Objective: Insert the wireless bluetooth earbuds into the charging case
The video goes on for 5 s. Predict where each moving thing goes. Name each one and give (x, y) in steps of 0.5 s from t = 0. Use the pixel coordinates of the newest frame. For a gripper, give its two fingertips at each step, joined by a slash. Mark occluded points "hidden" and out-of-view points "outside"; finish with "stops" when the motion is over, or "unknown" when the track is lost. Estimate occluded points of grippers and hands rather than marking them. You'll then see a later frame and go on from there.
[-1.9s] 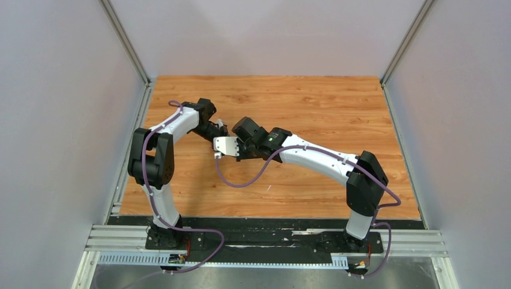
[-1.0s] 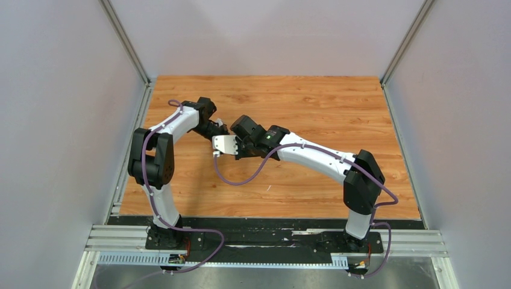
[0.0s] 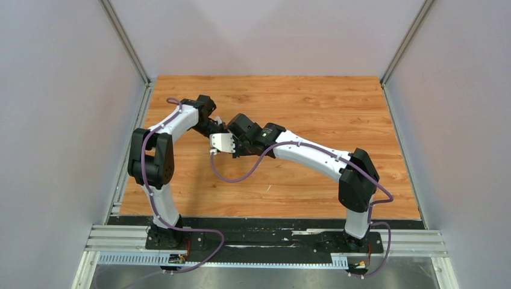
white charging case: hidden hidden hidden hidden hidden (257, 148) (287, 130) (297, 146) (299, 150) stops
white earbud: hidden hidden hidden hidden (240, 167) (235, 179) (235, 180) (235, 180) hidden (235, 180) (235, 180)
robot's left gripper: (242, 153)/(242, 153) (241, 154)/(241, 154) (241, 153)/(241, 153) (241, 153)/(242, 152) (236, 150)/(240, 145) (223, 140)/(229, 136) (216, 115)/(228, 137) (235, 171)/(227, 178) (241, 177)/(235, 179) stops
robot's right gripper: (247, 146)/(247, 144) (246, 145)/(246, 144) (245, 145)/(245, 144) (246, 145)/(246, 143) (245, 143)/(245, 142) (255, 143)/(255, 142) (291, 126)/(292, 125) (301, 143)/(302, 141) stops

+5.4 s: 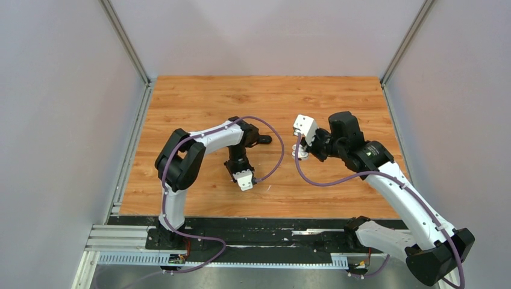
white charging case: (299, 152) (300, 152) (299, 150) (285, 145) (262, 141) (255, 136) (255, 133) (255, 131) (255, 129) (253, 125) (252, 124)
robot's left gripper: (239, 180)/(234, 181) (238, 182)/(236, 182) (239, 179)/(238, 180) (240, 145)/(240, 147) (247, 127)/(248, 128) (252, 128)/(252, 130) (253, 131)/(253, 132) (250, 128)/(250, 129) (250, 128)/(250, 130) (248, 124)/(248, 126) (245, 125)/(246, 136)
robot's right gripper: (303, 148)/(304, 146) (304, 148)/(305, 146) (304, 148)/(304, 146) (283, 125)/(284, 124) (265, 135)/(265, 134) (257, 129)/(257, 128) (257, 127)/(258, 126) (257, 126)/(258, 125) (256, 124)/(257, 123) (255, 119)/(255, 117) (254, 119)/(254, 118)

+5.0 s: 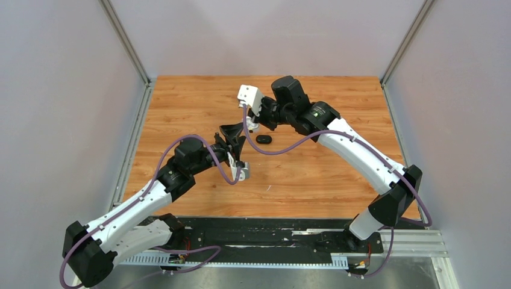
white charging case: (252, 124) (254, 121) (253, 118) (251, 118) (251, 118) (251, 118) (251, 119) (249, 121) (251, 118) (246, 141) (244, 148)
robot's left gripper: (245, 125)/(246, 136) (231, 105)/(242, 128) (239, 118)/(249, 138) (246, 119)/(251, 132) (251, 122)/(252, 126) (252, 124)/(252, 124) (252, 123)/(252, 125) (250, 127)/(250, 130) (252, 121)/(253, 122) (243, 148)/(245, 148) (233, 148)/(247, 146)
robot's right gripper: (253, 119)/(254, 117) (256, 115)/(257, 114) (261, 110)/(261, 109) (256, 112)/(257, 110) (254, 113)/(255, 111) (255, 111)/(255, 110) (260, 117)/(268, 100) (252, 141)/(257, 119) (254, 137)/(259, 115) (282, 136)/(299, 118) (291, 132)/(313, 119)

